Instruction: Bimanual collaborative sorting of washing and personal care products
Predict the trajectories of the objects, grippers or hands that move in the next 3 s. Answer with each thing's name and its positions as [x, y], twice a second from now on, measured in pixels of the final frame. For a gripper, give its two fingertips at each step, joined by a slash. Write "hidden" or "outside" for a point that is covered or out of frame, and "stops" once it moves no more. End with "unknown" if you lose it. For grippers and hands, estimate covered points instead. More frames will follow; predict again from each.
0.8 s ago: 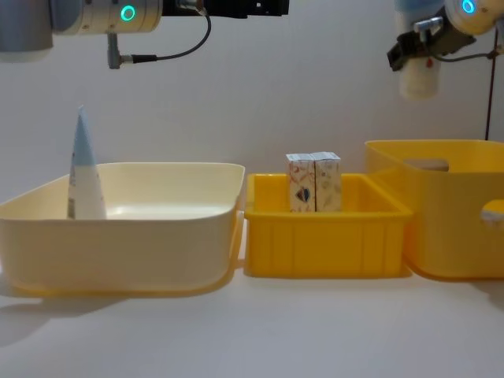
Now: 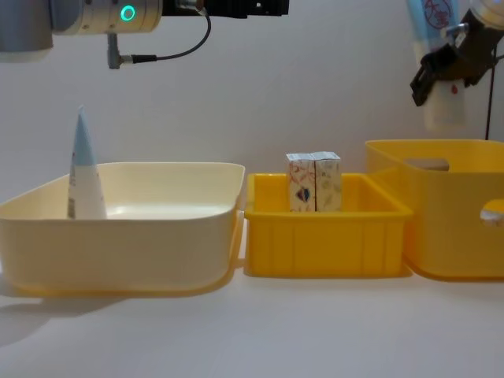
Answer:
blue and white tube: [439, 61] [449, 113] [462, 160] [478, 188] [480, 207] [482, 223] [482, 223]
right gripper: [417, 101]/[445, 94] [429, 107]/[468, 101] [439, 112]/[488, 106] [442, 113]/[495, 106] stops

